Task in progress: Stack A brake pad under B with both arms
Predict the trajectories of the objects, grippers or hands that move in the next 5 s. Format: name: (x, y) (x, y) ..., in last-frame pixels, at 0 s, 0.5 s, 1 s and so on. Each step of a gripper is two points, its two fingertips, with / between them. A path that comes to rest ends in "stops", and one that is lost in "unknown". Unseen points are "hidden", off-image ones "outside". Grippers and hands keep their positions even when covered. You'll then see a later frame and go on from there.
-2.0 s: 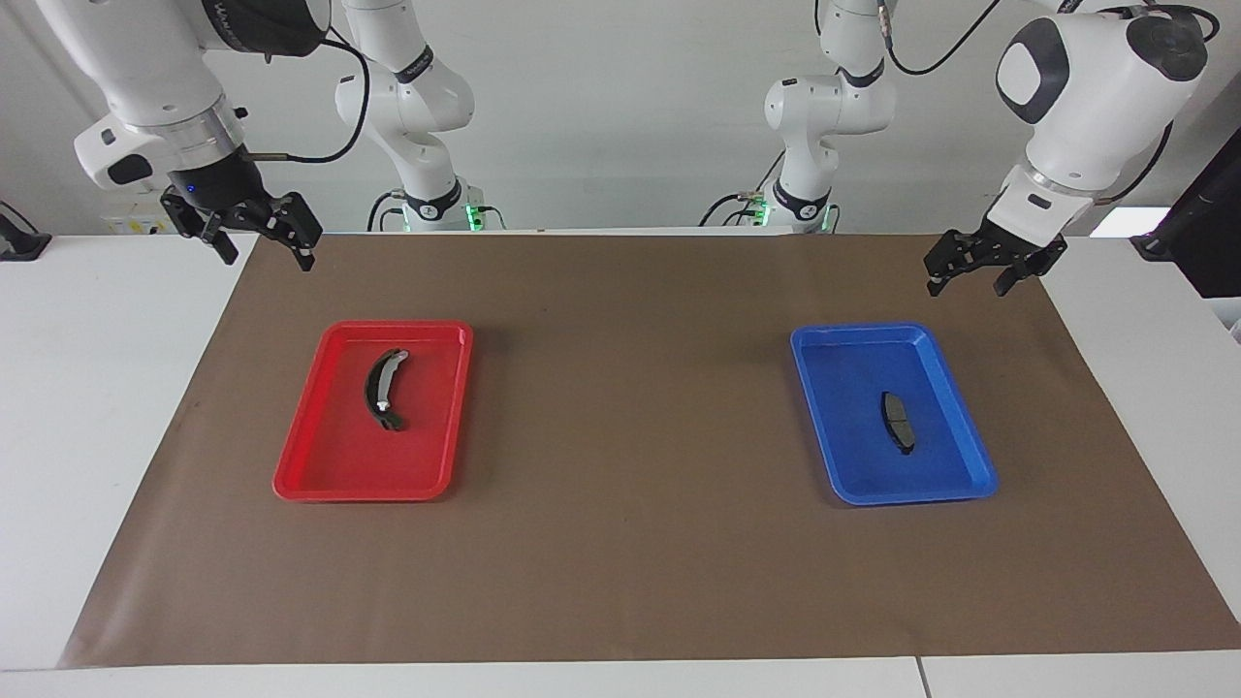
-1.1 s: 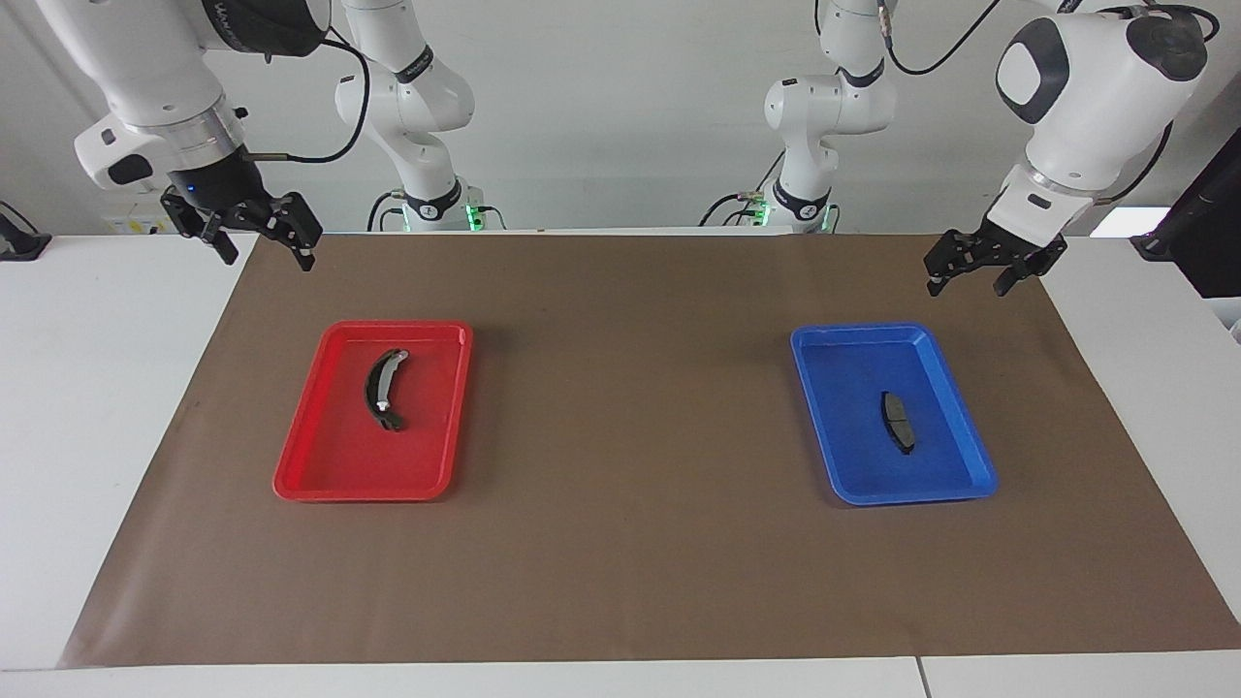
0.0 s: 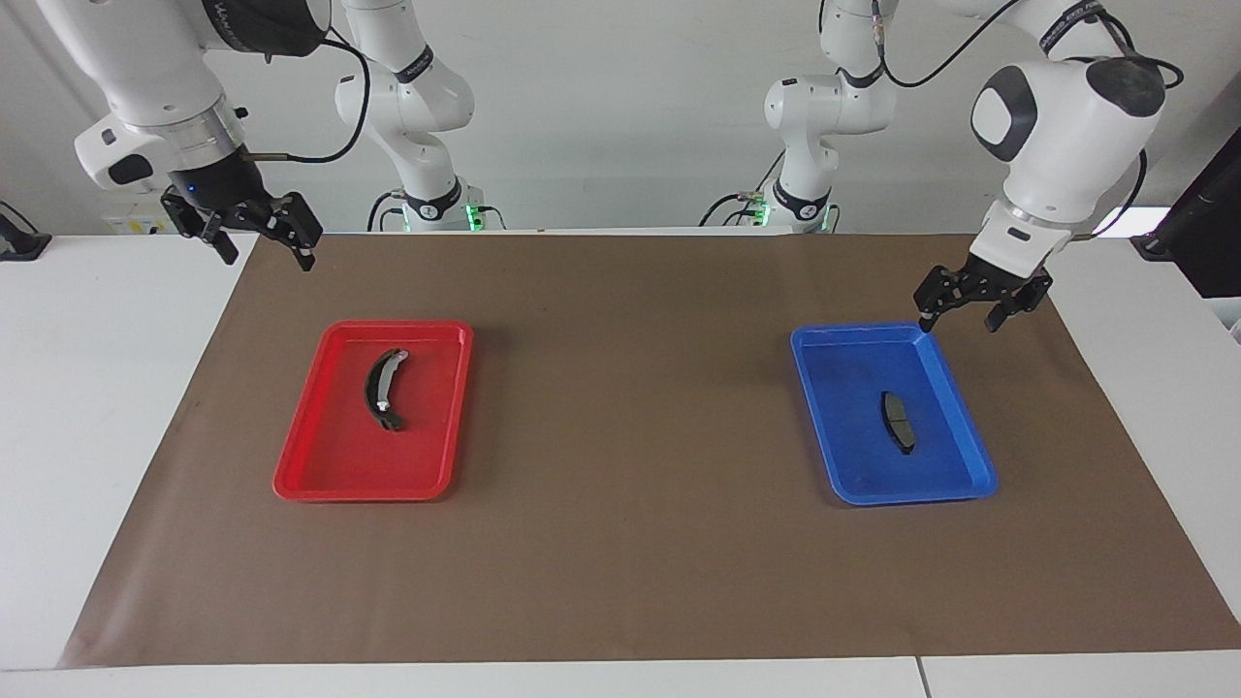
flat dark brake pad: (898, 423) (898, 423) (898, 423) (898, 423) (882, 421) (793, 409) (705, 399) (630, 397) stops
robot's left gripper: (931, 327)/(992, 326) (901, 410)/(955, 407) (876, 431)/(926, 428) (872, 423)/(921, 421) (893, 419)/(913, 418) (867, 414)/(889, 415) (684, 393)/(705, 394) (616, 389)/(643, 392) (671, 383)/(727, 386) (832, 348)/(891, 348) (953, 275)/(1019, 276)
robot's right gripper: (233, 258)/(304, 265) (234, 259)/(305, 266) (237, 260)/(307, 267) (239, 261)/(310, 267) (235, 261)/(306, 267) (232, 269)/(301, 276) (280, 336)/(342, 340) (333, 400)/(390, 394) (345, 401)/(398, 394) (364, 403)/(390, 399) (363, 402)/(386, 398)

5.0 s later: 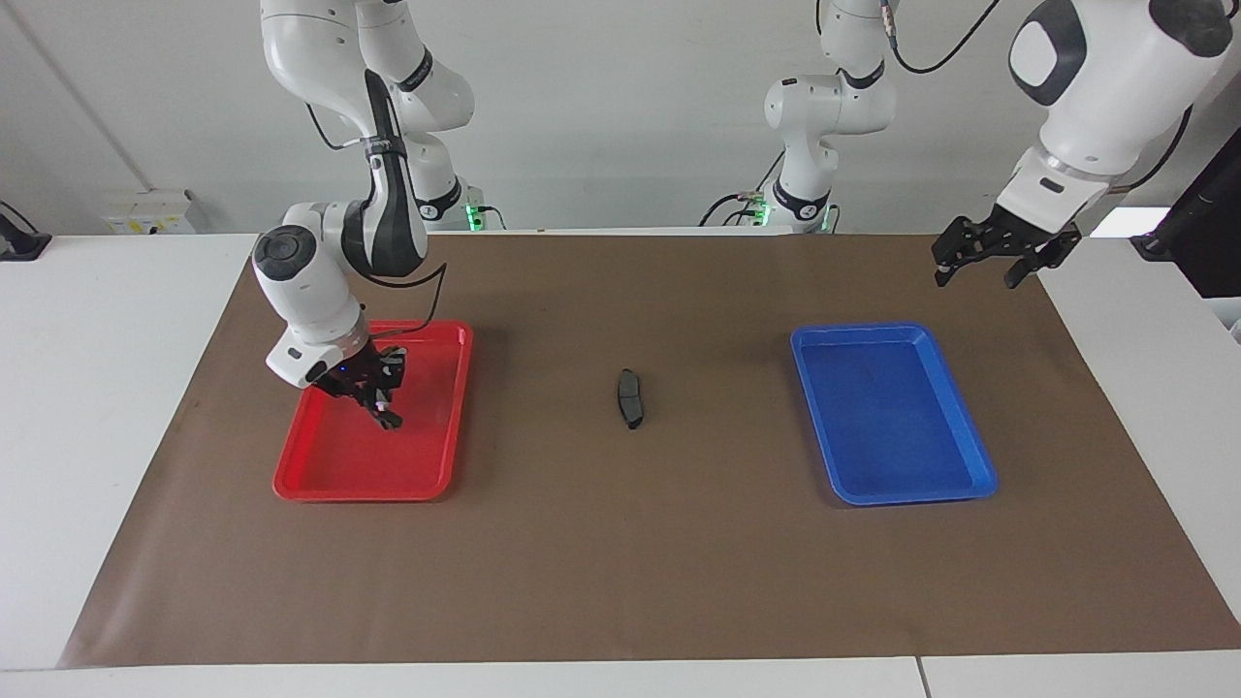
curved brake shoe: (384, 388) (451, 390) (546, 396) (600, 398) (614, 395) stops
robot's left gripper: (947, 278)/(1013, 279) (971, 262)/(1035, 262) stops
robot's right gripper: (363, 403)/(387, 399) (429, 404)/(454, 401) (532, 414)/(555, 410) (582, 411)/(605, 407) (594, 412)/(617, 408) (597, 412)/(619, 408) (602, 410)/(623, 405) (590, 410)/(634, 402) (534, 403)/(591, 400) (358, 388)/(420, 395) (296, 302)/(359, 311)

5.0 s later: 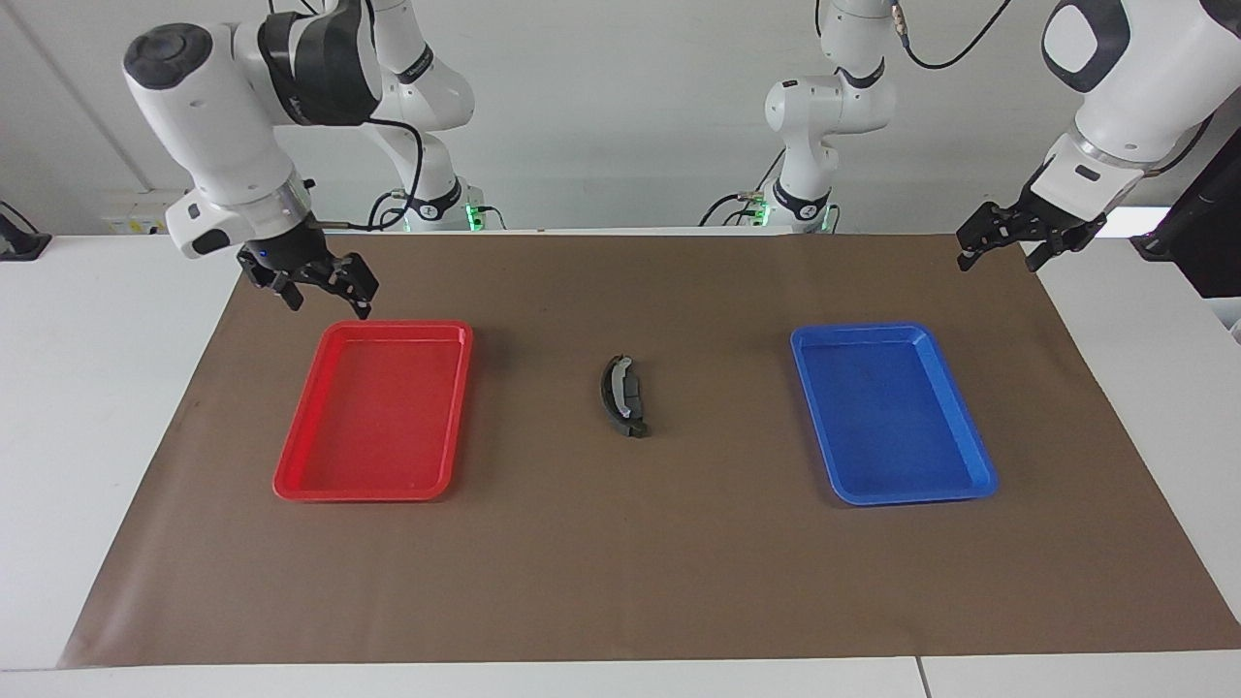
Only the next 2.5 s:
robot's right gripper: (299, 306)/(361, 315) (265, 253)/(333, 260) (268, 260)/(335, 269) (266, 259)/(333, 269) (266, 257)/(333, 266) (256, 244)/(324, 253)

